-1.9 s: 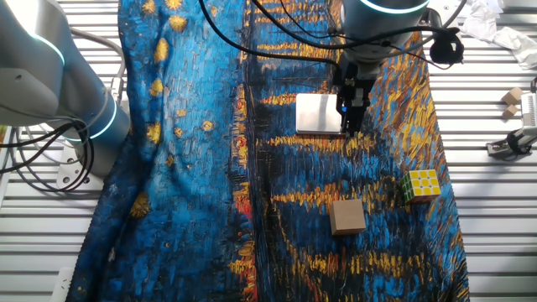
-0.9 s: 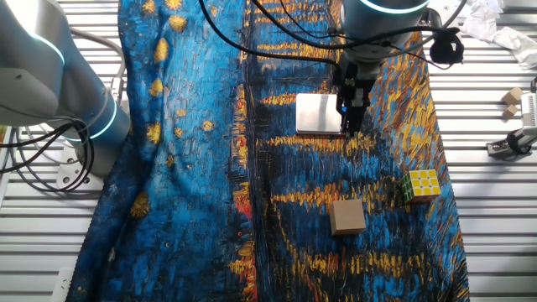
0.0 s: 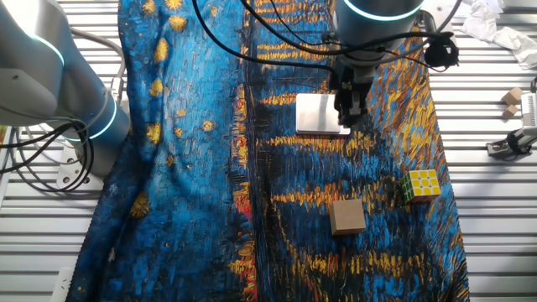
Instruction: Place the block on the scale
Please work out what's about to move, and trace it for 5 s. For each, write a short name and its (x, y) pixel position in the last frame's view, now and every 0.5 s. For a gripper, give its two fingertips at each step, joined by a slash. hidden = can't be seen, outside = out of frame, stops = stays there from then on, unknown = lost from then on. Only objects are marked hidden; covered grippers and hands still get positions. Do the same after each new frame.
gripper: (340, 95)/(344, 125) (342, 107)/(343, 115) stops

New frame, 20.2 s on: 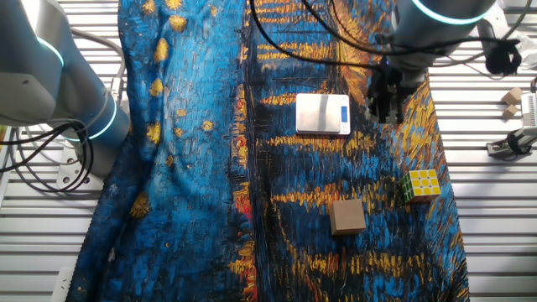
gripper: (371, 117)/(371, 117) (379, 134)/(379, 134) (396, 142)/(396, 142) (411, 155)/(411, 155) (418, 156)/(418, 156) (419, 155)/(419, 155) (416, 156)/(416, 156) stops

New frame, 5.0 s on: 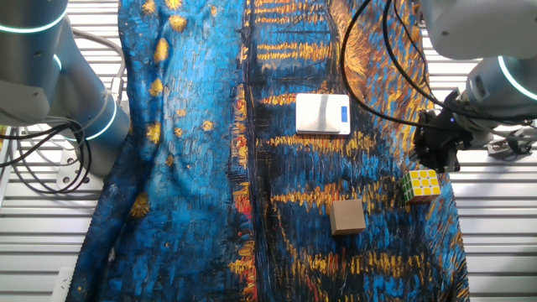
gripper: (414, 160)/(414, 160) (414, 165)/(414, 165) (416, 165)/(416, 165) (419, 165)/(419, 165) (431, 171)/(431, 171) (428, 180)/(428, 180) (426, 181)/(426, 181) (426, 181)/(426, 181) (425, 180)/(426, 182) (422, 170)/(431, 191) (421, 167)/(432, 195)

